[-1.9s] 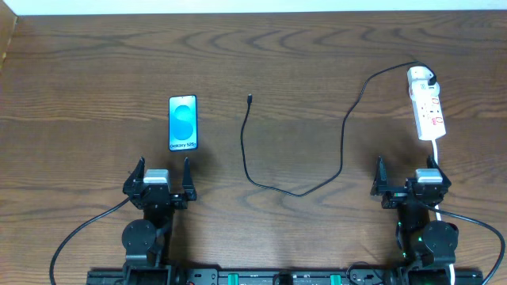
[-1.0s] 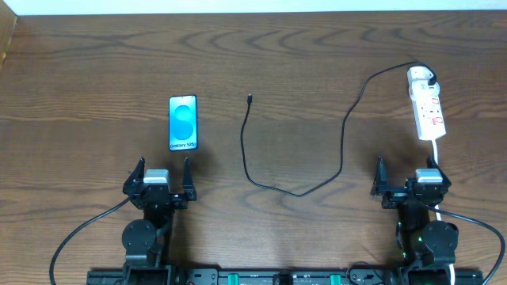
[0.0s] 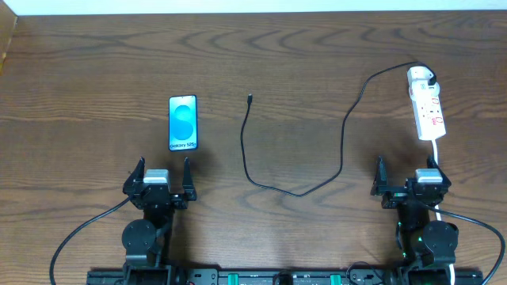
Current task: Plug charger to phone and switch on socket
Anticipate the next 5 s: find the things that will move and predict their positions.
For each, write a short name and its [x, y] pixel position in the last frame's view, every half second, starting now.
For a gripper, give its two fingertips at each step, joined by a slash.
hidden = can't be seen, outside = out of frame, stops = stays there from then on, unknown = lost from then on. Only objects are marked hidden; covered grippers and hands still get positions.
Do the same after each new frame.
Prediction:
robot's left gripper: [145, 160]/[186, 162] [145, 160]/[186, 162] [145, 160]/[186, 162] [145, 160]/[186, 162] [145, 160]/[186, 162] [145, 159]/[186, 161] [146, 142]/[188, 145] [155, 118]/[195, 123] [154, 95]/[195, 99] [169, 105]/[206, 106] [165, 111]/[200, 109]

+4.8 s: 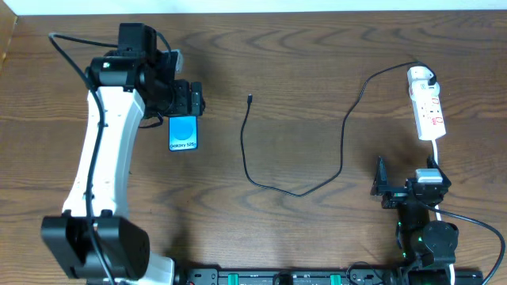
blue-screen smartphone: [183, 123] [183, 123] [183, 123] [183, 123] [183, 123] [183, 123] [183, 123] [183, 124] [183, 124] [184, 117] [200, 111]
robot's left gripper: [167, 106]/[204, 105] [167, 110]/[201, 108] [161, 114]/[194, 110] [163, 119]/[195, 115] [169, 122]/[200, 118] [168, 123]/[199, 120] [166, 126]/[198, 124] [169, 125]/[195, 123] [170, 125]/[194, 123] [170, 114]/[195, 111] [190, 113]/[213, 107]

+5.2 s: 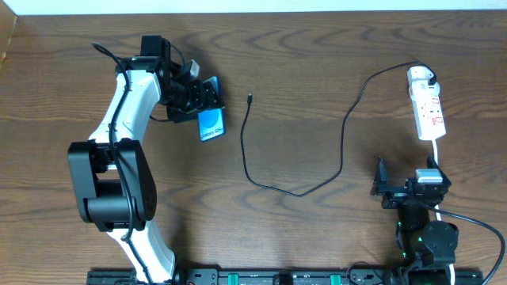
blue-screen smartphone: [209, 109] [222, 105] [228, 104] [234, 104] [245, 106] [251, 108] [257, 110] [261, 109] stops
robot's left gripper: [200, 112]/[221, 104] [217, 110]/[234, 98] [223, 110]/[237, 94] [225, 113]/[237, 91] [247, 118]/[259, 94] [253, 121]/[265, 96] [255, 122]/[264, 95] [259, 122]/[266, 93] stops

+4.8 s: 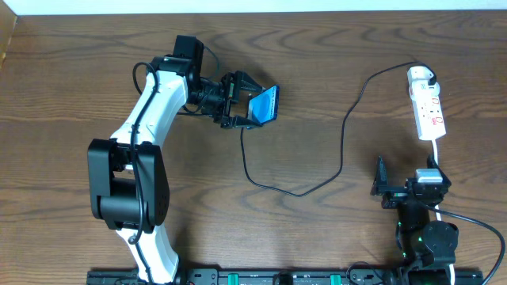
blue-screen smartphone: [262, 107] [262, 107] [262, 107] [263, 109] [267, 114] [268, 116] [263, 117] [254, 120] stops
robot's left gripper: [261, 122]/[265, 93] [261, 122]/[265, 93] [261, 122]/[265, 93] [261, 122]/[265, 93] [269, 129]/[274, 101] [267, 130]/[273, 102] [265, 131]/[271, 103] [250, 133]/[257, 107] [246, 132]/[254, 107] stops
robot's right gripper: [380, 158]/[426, 156] [380, 158]/[426, 156] [380, 158]/[426, 156] [380, 158]/[426, 156] [380, 158]/[426, 156] [380, 158]/[426, 156] [382, 157]/[428, 157] [376, 156]/[422, 153] [365, 133]/[407, 121] [340, 109]/[369, 96] [321, 97]/[344, 89]

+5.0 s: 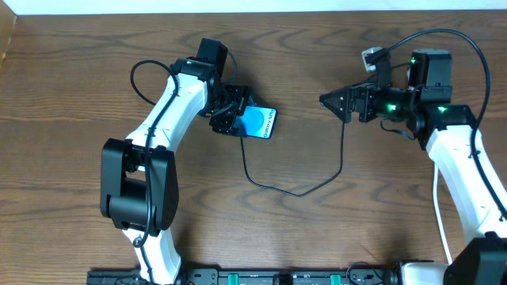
blue-screen smartphone: [251, 121] [250, 121] [250, 121] [249, 121] [249, 121] [249, 121] [249, 121] [250, 122] [260, 102] [270, 83] [277, 68]
robot's left gripper: [246, 132]/[254, 107] [246, 132]/[254, 107] [246, 132]/[254, 107] [246, 132]/[254, 107] [246, 132]/[254, 107] [245, 132]/[254, 107] [245, 132]/[254, 106] [247, 128]/[254, 106] [255, 112]/[263, 90] [258, 100]/[266, 79] [258, 87]/[270, 61]
robot's right gripper: [321, 97]/[344, 89] [283, 100]/[302, 99] [266, 110]/[285, 111] [256, 118]/[273, 121] [248, 123]/[261, 125] [251, 120]/[260, 121] [255, 120]/[255, 120] [256, 117]/[256, 117] [274, 90]/[274, 90] [283, 71]/[283, 71] [284, 66]/[284, 66]

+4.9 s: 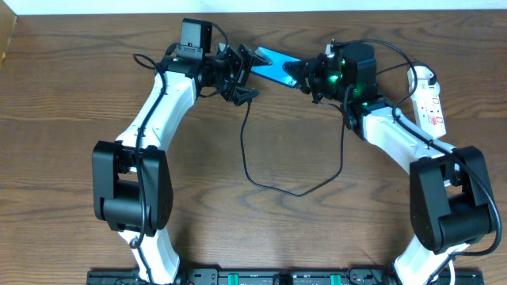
blue-screen smartphone: [278, 67] [272, 71] [266, 72] [260, 66] [258, 64] [256, 62] [241, 59] [224, 56] [203, 53] [185, 51] [179, 51]
robot's left gripper: [258, 89]/[270, 63] [259, 82]/[270, 59] [259, 74]/[267, 57] [260, 68]/[263, 61] [260, 66]/[262, 61] [258, 61]/[259, 59] [250, 56]/[250, 55] [232, 53]/[233, 52] [207, 50]/[207, 49] [189, 48]/[189, 47] [185, 48]/[185, 47]
robot's right gripper: [284, 66]/[284, 66] [269, 74]/[269, 74] [265, 70]/[265, 70] [265, 67]/[265, 67] [265, 66]/[265, 66] [263, 65]/[263, 65] [259, 59]/[258, 74] [270, 62]/[282, 79] [272, 91]/[288, 97] [261, 88]/[281, 89] [253, 54]/[274, 52]

